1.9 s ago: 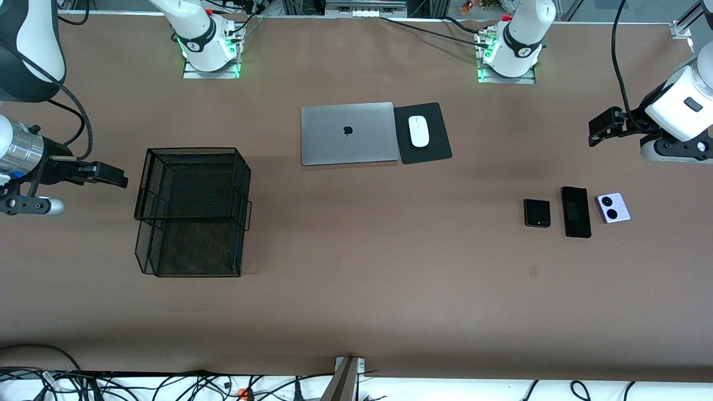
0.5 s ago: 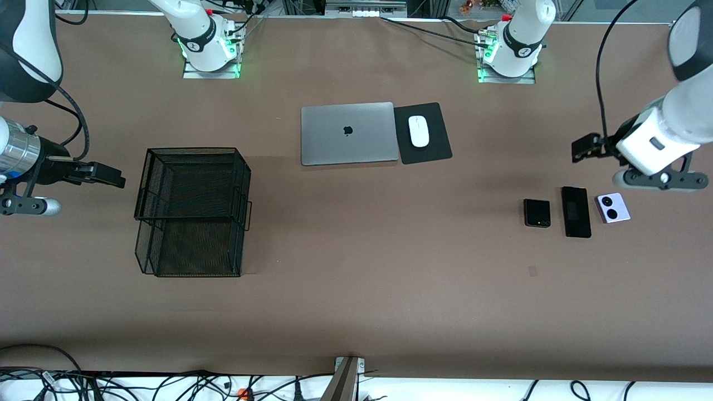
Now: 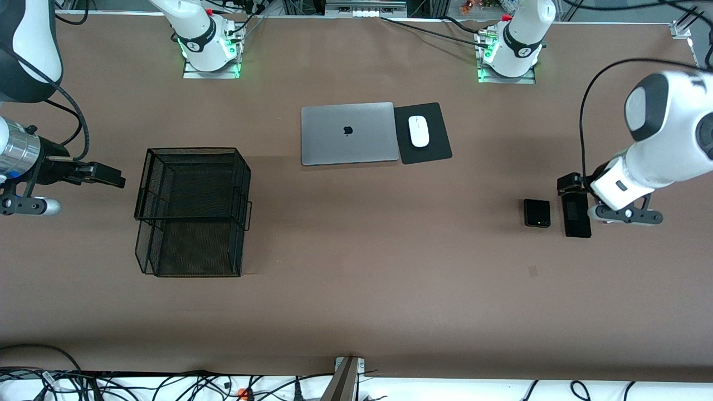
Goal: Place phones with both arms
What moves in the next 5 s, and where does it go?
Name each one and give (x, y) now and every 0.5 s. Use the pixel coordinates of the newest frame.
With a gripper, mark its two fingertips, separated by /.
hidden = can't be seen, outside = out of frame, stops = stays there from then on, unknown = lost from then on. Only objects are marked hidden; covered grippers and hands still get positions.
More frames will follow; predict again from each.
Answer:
small black folded phone: (537, 213) (537, 213) (537, 213) (537, 213) (537, 213) (537, 213) (539, 214) (532, 215) (500, 220) hidden hidden
robot's left gripper: (560, 192)/(597, 196) (544, 211)/(576, 216) (523, 211)/(552, 216) (522, 210)/(551, 215) (526, 212)/(554, 216) (524, 213)/(552, 217) (526, 214)/(549, 217) (524, 215)/(547, 218) (489, 220)/(513, 221) (429, 224)/(453, 221) (367, 215)/(391, 212)

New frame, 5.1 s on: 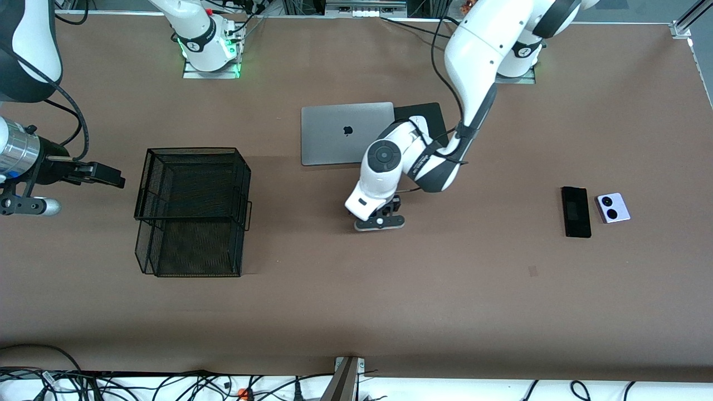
robot's left gripper: (359, 215)/(383, 213) (347, 233)/(371, 230) (344, 234)/(368, 232) (348, 234)/(377, 230) (384, 229)/(417, 226) (457, 218)/(492, 223) (528, 212)/(564, 223) (560, 211)/(595, 221) (574, 208)/(608, 216) (566, 206)/(598, 211) (571, 209)/(601, 211)
robot's right gripper: (83, 181)/(122, 184) (83, 181)/(122, 184) (83, 181)/(122, 184) (83, 181)/(122, 184) (82, 181)/(121, 184) (137, 177)/(176, 177) (253, 206)/(289, 206) (325, 223)/(356, 221) (340, 236)/(369, 231) stops

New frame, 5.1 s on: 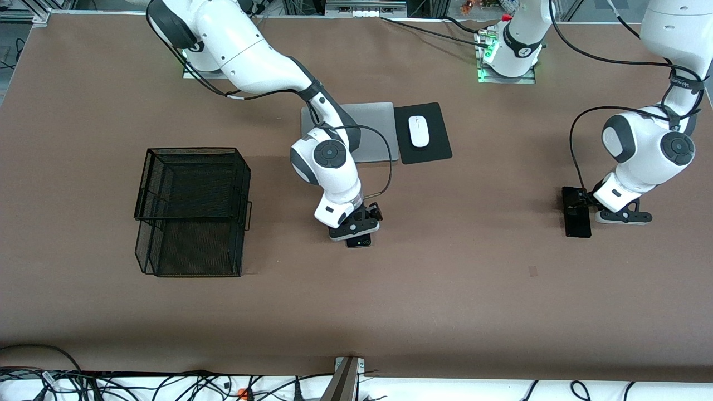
small black folded phone: (358, 233) (358, 233) (358, 233) (358, 233) (358, 234) (327, 238) hidden hidden hidden (171, 181) (169, 184)
long black smartphone: (576, 212) (576, 212) (577, 212) (576, 212) (574, 212) (574, 212) (573, 212) (556, 215) (529, 220) (484, 221) (420, 218)
robot's left gripper: (569, 210)/(599, 211) (565, 213)/(594, 214) (565, 214)/(594, 215) (558, 215)/(587, 216) (560, 216)/(584, 217) (561, 216)/(584, 217) (560, 215)/(583, 216) (558, 219)/(581, 219) (531, 224)/(554, 223) (473, 226)/(496, 223) (402, 219)/(426, 216)
robot's right gripper: (344, 235)/(373, 228) (342, 235)/(371, 227) (343, 234)/(371, 227) (345, 233)/(373, 225) (347, 233)/(370, 227) (326, 235)/(351, 230) (203, 219)/(237, 222) (142, 181)/(174, 186) (158, 170)/(186, 176) (154, 175)/(182, 180) (146, 180)/(179, 186)

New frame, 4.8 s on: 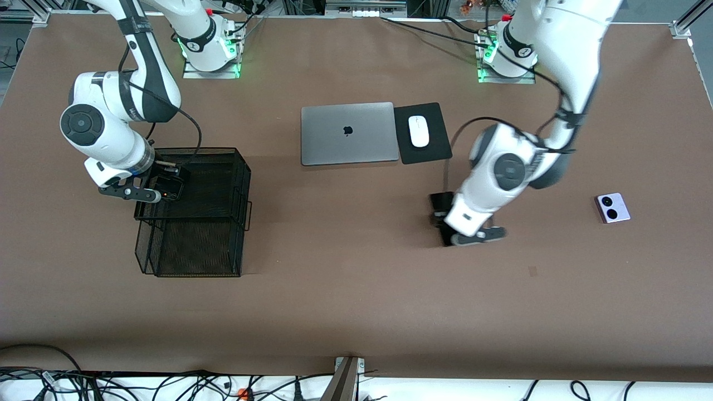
long black smartphone: (448, 219) (387, 216) (361, 216) (350, 212) stops
robot's left gripper: (435, 223)/(459, 220) (373, 219)/(397, 216) (343, 219)/(367, 219) (336, 215)/(362, 216) (345, 222)/(375, 221) (407, 229)/(438, 230) (489, 229)/(522, 236) (556, 225)/(591, 232) (601, 221)/(635, 222) (614, 212)/(646, 209) (606, 209)/(637, 206)
robot's right gripper: (151, 175)/(183, 181) (142, 184)/(176, 190) (141, 193)/(175, 201) (139, 200)/(173, 206) (158, 204)/(193, 209) (252, 213)/(286, 217) (327, 216)/(357, 219) (331, 219)/(360, 220) stops

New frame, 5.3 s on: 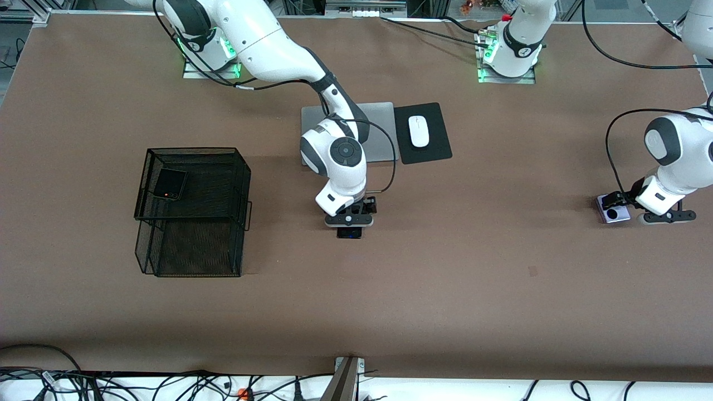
long black smartphone: (350, 213) (350, 213) (345, 216) (281, 219) (201, 197) (204, 186) (207, 175) (208, 174) (208, 178) stops
lilac folded phone: (613, 207) (613, 207) (613, 207) (613, 207) (613, 207) (614, 208) (615, 208) (584, 210) (542, 213) (481, 211) (436, 207)
robot's left gripper: (604, 207)/(634, 205) (601, 208)/(629, 207) (598, 209)/(626, 208) (600, 209)/(627, 208) (600, 210)/(627, 209) (599, 211)/(625, 210) (601, 212)/(624, 210) (593, 218)/(617, 215) (555, 224)/(580, 220) (467, 212)/(494, 208) (395, 207)/(422, 205)
robot's right gripper: (336, 216)/(365, 216) (337, 216)/(365, 216) (338, 218)/(361, 218) (261, 227)/(291, 229) (182, 197)/(213, 200) (189, 174)/(216, 177) (192, 174)/(218, 177) (196, 181)/(221, 185) (193, 184)/(225, 189) (169, 186)/(203, 192) (165, 192)/(199, 200)

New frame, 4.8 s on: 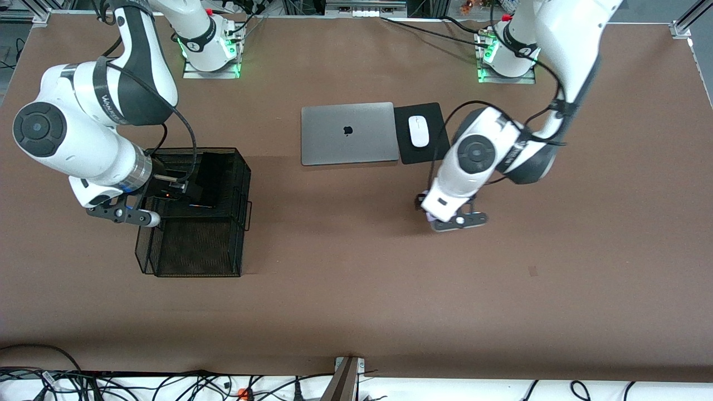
lilac folded phone: (436, 207) hidden hidden hidden hidden (356, 224) stops
robot's left gripper: (425, 209)/(452, 205) (368, 204)/(394, 204) (342, 214)/(367, 216) (342, 225)/(367, 226) (347, 227)/(376, 224) (408, 237)/(441, 233) (491, 228)/(531, 225) (582, 202)/(629, 200) (586, 168)/(632, 167) (604, 160)/(649, 162) (581, 159)/(626, 162)
robot's right gripper: (161, 190)/(196, 197) (173, 197)/(206, 205) (176, 201)/(209, 209) (176, 201)/(209, 209) (176, 201)/(209, 209) (218, 208)/(252, 211) (309, 217)/(342, 219) (336, 226)/(366, 225) (341, 227)/(370, 226) stops

